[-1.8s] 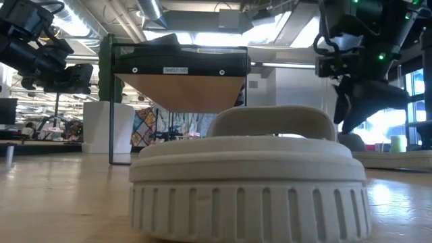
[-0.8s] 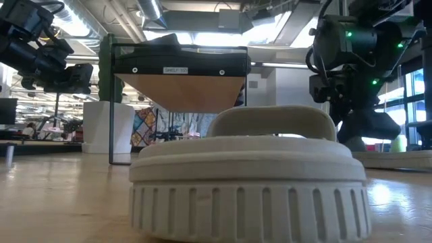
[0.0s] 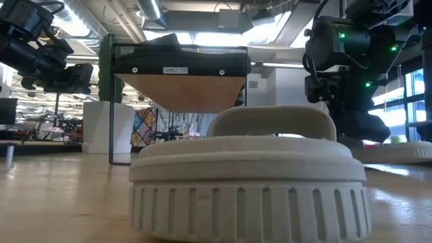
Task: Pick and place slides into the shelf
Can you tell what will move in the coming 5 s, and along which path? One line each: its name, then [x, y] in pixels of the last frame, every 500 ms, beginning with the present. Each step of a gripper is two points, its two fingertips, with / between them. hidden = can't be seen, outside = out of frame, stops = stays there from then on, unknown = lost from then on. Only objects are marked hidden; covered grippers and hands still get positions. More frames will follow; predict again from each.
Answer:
light grey slide sandal: [371, 151] [356, 146] [347, 133] [323, 125] [299, 121] [279, 124] hidden hidden hidden hidden hidden
robot's right gripper: [328, 139]/[328, 137] [315, 136]/[315, 136] [302, 119]/[302, 118] [292, 103]/[291, 102] [278, 108]/[277, 108] [263, 109]/[263, 108] [248, 127]/[247, 126] [244, 131]/[243, 128] [245, 134]/[242, 128] [245, 133]/[243, 128] [249, 138]/[246, 133]

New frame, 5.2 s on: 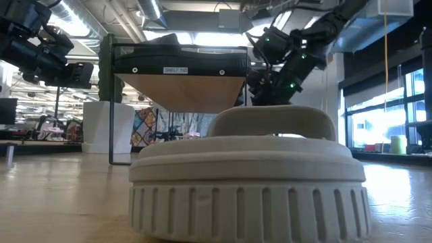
robot's right gripper: [250, 135]/[246, 130] [289, 134]/[284, 133] [311, 158]/[311, 155] [275, 148]/[279, 147] [284, 151]/[284, 148] [277, 146]/[276, 145] [282, 149]/[280, 149] [270, 155]/[269, 154] [258, 149]/[257, 149] [255, 146]/[254, 146] [269, 119]/[269, 124]

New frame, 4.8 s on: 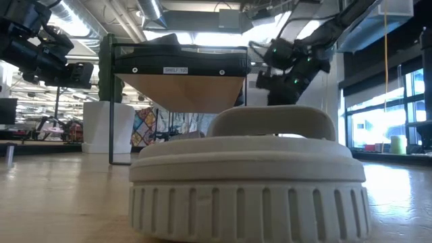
light grey slide sandal: [252, 178] [252, 178] [252, 178] [252, 178] [252, 178] [252, 178] [252, 178] [252, 178] [252, 178] [252, 178] [308, 174]
robot's left gripper: [81, 88]/[90, 89] [81, 88]/[90, 89] [81, 88]/[90, 89] [81, 88]/[90, 88] [113, 77]/[111, 72] [101, 56]/[91, 48] [91, 53]/[77, 42] [93, 67]/[80, 58] stops
robot's right gripper: [259, 130]/[259, 132] [274, 115]/[274, 121] [275, 110]/[274, 119] [285, 78]/[284, 103] outside/[294, 32] outside/[301, 26] outside/[284, 25] [299, 39]/[278, 79] [311, 50]/[287, 87] [309, 14]/[285, 61] [325, 104]/[307, 121]

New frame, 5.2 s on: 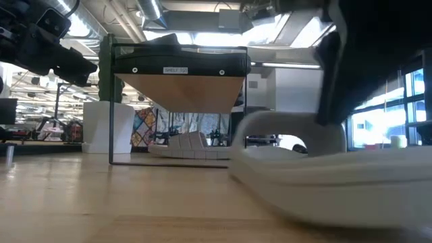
light grey slide sandal: [335, 172] [350, 155] [346, 159] stops
robot's right gripper: [331, 116]/[319, 121] [334, 122]/[331, 107] [367, 93]/[369, 81] outside outside outside outside outside outside outside outside/[429, 149]

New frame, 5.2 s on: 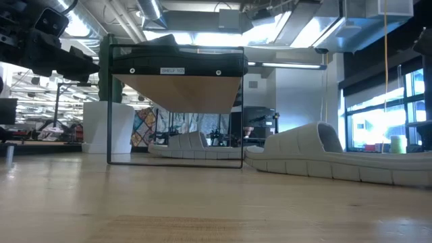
light grey slide sandal: [346, 159] [344, 158] [355, 148] [347, 100] [316, 133] [285, 138] [258, 141] [245, 146] [229, 147] [213, 145] [207, 146]
robot's left gripper: [95, 69]/[83, 63] [95, 69]/[83, 63] [95, 69]/[83, 63] [95, 69]/[82, 63] [97, 69]/[85, 65] [97, 69]/[85, 65] [97, 70]/[85, 65] [100, 71]/[89, 68] [103, 73]/[93, 71] stops
robot's right gripper: outside/[430, 149] outside outside [419, 101]/[415, 96] [385, 122]/[381, 119] [348, 130]/[344, 127] [318, 132]/[314, 129] [309, 153]/[305, 150] [291, 147]/[287, 144] [270, 142]/[267, 140] [265, 150]/[262, 148]

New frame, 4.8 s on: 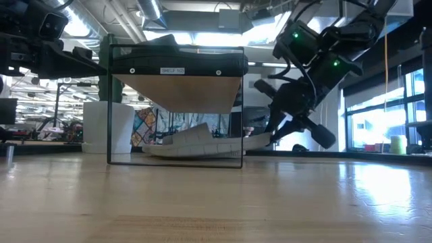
light grey slide sandal: [206, 143] [200, 146] [193, 144] [191, 144] [190, 144] [189, 144] [187, 144] [186, 146] stops
robot's right gripper: [265, 143]/[262, 141] [258, 156]/[255, 153] [249, 149]/[247, 146] [248, 148]/[246, 145] [246, 155]/[244, 152] [246, 155]/[243, 152] [244, 154]/[241, 150] [245, 155]/[241, 149] [248, 157]/[240, 145] [252, 158]/[243, 146] [268, 148]/[259, 137]

